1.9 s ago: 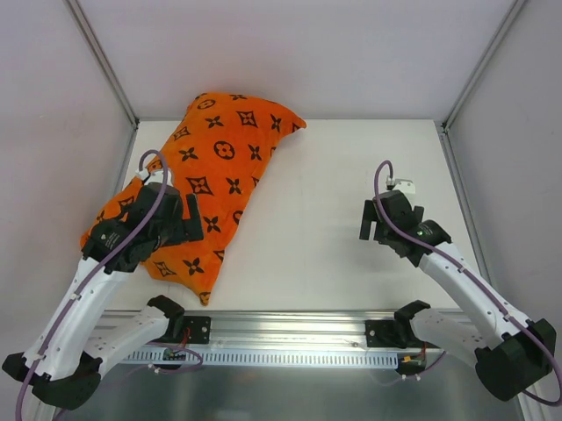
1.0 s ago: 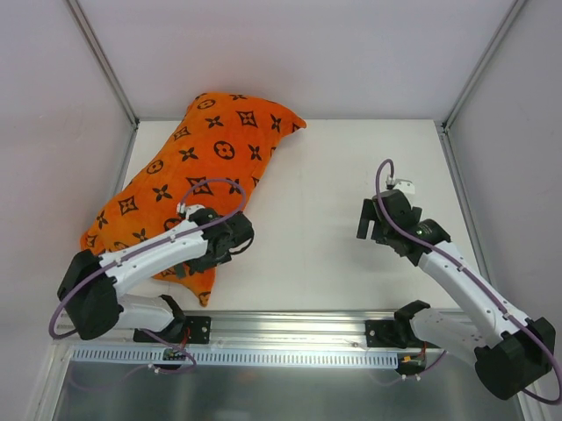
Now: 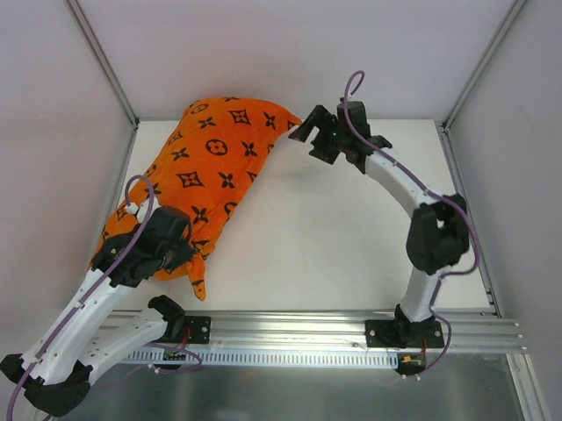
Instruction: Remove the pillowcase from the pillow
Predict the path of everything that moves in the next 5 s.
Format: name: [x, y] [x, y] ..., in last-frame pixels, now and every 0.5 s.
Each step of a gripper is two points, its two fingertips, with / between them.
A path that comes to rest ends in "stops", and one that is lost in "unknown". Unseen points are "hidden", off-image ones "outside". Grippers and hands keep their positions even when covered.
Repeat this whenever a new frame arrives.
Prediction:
orange patterned pillowcase: [198, 186] [194, 191] [243, 193] [283, 218] [288, 228] [292, 183] [289, 181] [288, 179] [289, 183] [332, 209] [332, 209]
robot's left gripper: [190, 252]/[191, 251] [184, 259]/[185, 258] [177, 254]/[178, 254] [154, 197]/[155, 197] [153, 199]/[154, 199] [187, 153]/[221, 141] [189, 203]/[222, 193] [199, 195]/[230, 185] [239, 189]/[241, 189] [278, 215]/[308, 219] [213, 194]/[243, 187]
robot's right gripper: [290, 137]/[310, 153] [263, 127]/[274, 144] [302, 148]/[302, 148] [400, 173]/[400, 173] [412, 196]/[413, 196] [373, 155]/[407, 156] [370, 208]/[402, 211] [347, 184]/[364, 187] [374, 193]/[374, 193] [379, 201]/[410, 210] [297, 196]/[330, 188]

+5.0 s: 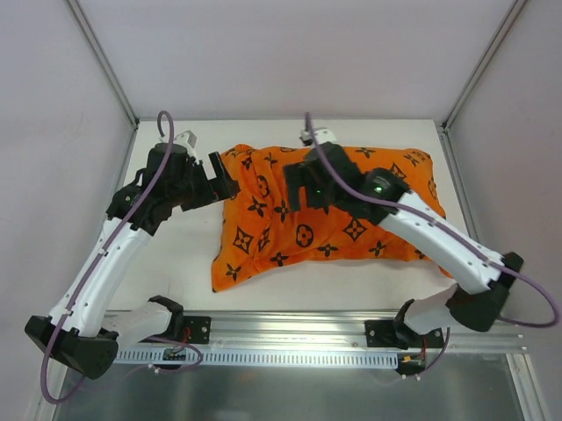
orange patterned pillowcase: [332, 209] [332, 209] [332, 213] [337, 219] [341, 222] stops
robot's left gripper: [210, 197]/[240, 188] [200, 215]/[229, 204] [203, 215]/[232, 204] [224, 212]/[253, 204] [241, 218]/[269, 212] [259, 229]/[260, 229] [230, 229]/[230, 229] [205, 220]/[205, 220] [226, 202]/[254, 195] [253, 223]/[258, 222] [228, 241]/[228, 241]
robot's right gripper: [290, 197]/[323, 188] [255, 192]/[278, 184] [279, 188]/[279, 188] [307, 206]/[308, 206] [301, 205]/[304, 205] [303, 206]/[303, 206] [315, 201]/[316, 201] [340, 200]/[340, 200] [333, 208]/[333, 208] [332, 208]/[332, 208] [355, 201]/[355, 201]

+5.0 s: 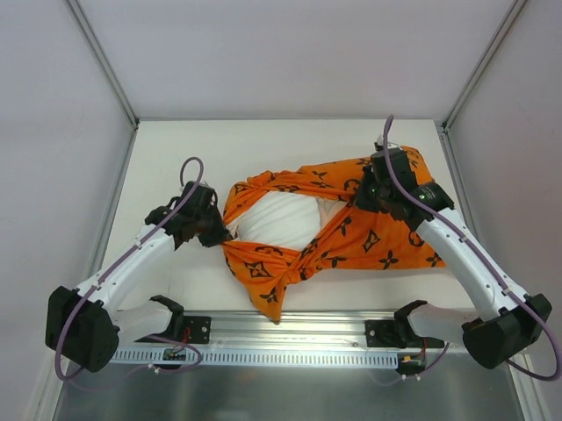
orange patterned pillowcase: [339, 224] [340, 224] [343, 224] [344, 223] [344, 220] [339, 207] [335, 205] [331, 204] [343, 200] [353, 201] [358, 205]
white pillow: [335, 221] [338, 221] [340, 221] [341, 221] [341, 218] [341, 203] [340, 201] [340, 198] [348, 196] [356, 197] [361, 202]
robot's left gripper: [228, 240]/[228, 240] [233, 244]/[233, 243] [235, 244]/[235, 244] [234, 247]/[235, 247] [235, 244]/[235, 243] [249, 234]/[249, 234] [249, 256]/[249, 256] [254, 262]/[255, 262] [262, 255]/[262, 255] [249, 237]/[271, 232] [254, 216]/[280, 212]
robot's right gripper: [354, 200]/[354, 200] [324, 209]/[350, 207] [258, 223]/[288, 210] [250, 243]/[277, 227] [263, 221]/[263, 221] [269, 192]/[269, 192] [267, 197]/[268, 197] [272, 187]/[273, 187] [310, 165]/[310, 166] [321, 181]/[321, 182] [317, 196]/[317, 196]

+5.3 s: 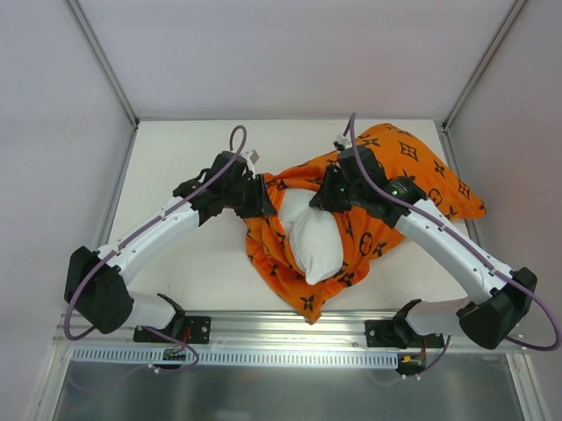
orange patterned pillowcase: [358, 207] [361, 210] [367, 210] [378, 222] [379, 219] [381, 218] [383, 218] stops
white pillow: [360, 205] [357, 213] [362, 215] [368, 222] [366, 217] [366, 216] [368, 218] [367, 221] [367, 221] [367, 222] [353, 224]
robot's left gripper: [268, 213]/[275, 211] [252, 199]/[253, 199] [264, 190]/[264, 189] [235, 181]/[257, 172] [241, 213]/[264, 202] [254, 216]/[275, 195] [273, 212]/[287, 194] [283, 209]/[284, 208] [283, 211]/[284, 210] [279, 212]/[280, 211] [260, 198]/[261, 197]
robot's right gripper: [312, 203]/[312, 203] [333, 214]/[334, 214] [347, 224]/[347, 224] [348, 216]/[348, 216] [325, 205]/[325, 205] [322, 206]/[323, 206] [320, 210]/[320, 210] [315, 208]/[341, 206] [296, 202]/[327, 189] [292, 202]/[306, 194] [347, 175]/[347, 175]

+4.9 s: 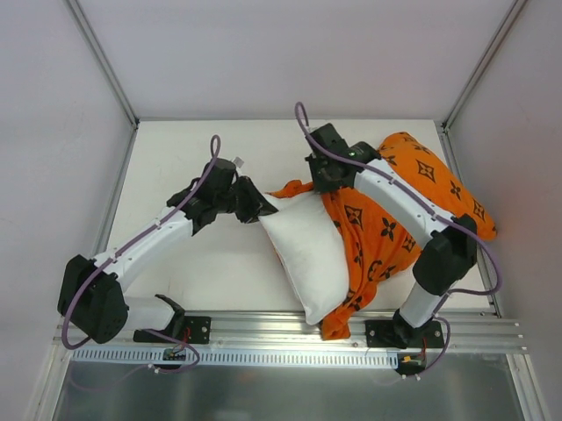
orange patterned pillowcase: [389, 218] [377, 224] [372, 223] [369, 217] [359, 200] [362, 195] [365, 195] [365, 195] [362, 192] [368, 187] [353, 181]
white pillow: [367, 222] [335, 227] [334, 225] [332, 220] [319, 206] [319, 202] [321, 203] [321, 202] [323, 195] [332, 188] [303, 182]
robot's left gripper: [276, 212]/[277, 211] [247, 185]/[247, 184] [246, 182]/[247, 181] [245, 177]/[246, 176] [230, 163]/[230, 162] [222, 167]/[238, 145] [236, 244]/[262, 241] [250, 259]/[273, 257] [270, 242]/[271, 241] [274, 226]/[275, 225] [235, 200]/[236, 200]
robot's right gripper: [321, 188]/[321, 188] [366, 172]/[368, 172] [328, 193]/[360, 194] [300, 242]/[328, 235] [365, 215]/[365, 215] [345, 217]/[345, 217] [337, 209]/[337, 209] [334, 208]/[335, 208] [320, 218]/[351, 216] [299, 247]/[325, 240] [351, 210]/[351, 210]

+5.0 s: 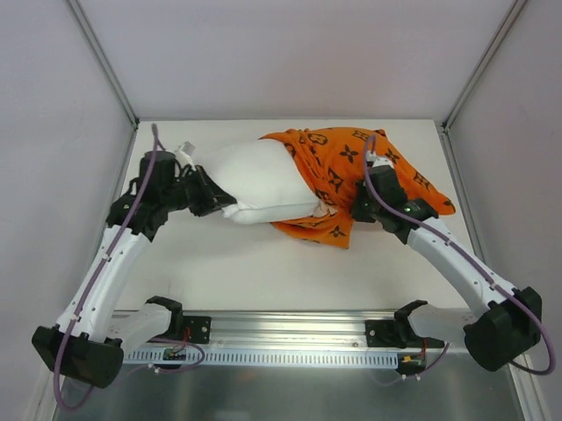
orange patterned pillowcase: [353, 181] [326, 177] [325, 178] [325, 178] [348, 194] [374, 214] [375, 217] [365, 217] [352, 216] [327, 218] [326, 218]
white pillow: [303, 182] [283, 179] [283, 179] [283, 179] [283, 191] [331, 241] [333, 243] [325, 238] [314, 230] [291, 229] [291, 229]
robot's left gripper: [235, 200]/[236, 200] [212, 197]/[213, 197] [211, 197]/[212, 196] [211, 197]/[212, 196] [184, 166]/[185, 165] [161, 165]/[161, 165] [231, 233]/[251, 228] [280, 256]/[311, 270] [278, 255]/[278, 255] [231, 235]/[232, 235] [228, 233]/[229, 233]
robot's right gripper: [351, 210]/[351, 210] [353, 218]/[383, 220] [398, 180]/[409, 204] [396, 181]/[396, 181] [457, 166]/[457, 166] [466, 173]/[466, 174] [459, 181]/[459, 182] [453, 184]/[453, 185] [445, 185]/[448, 194] [405, 191]/[421, 215] [412, 205]/[412, 206]

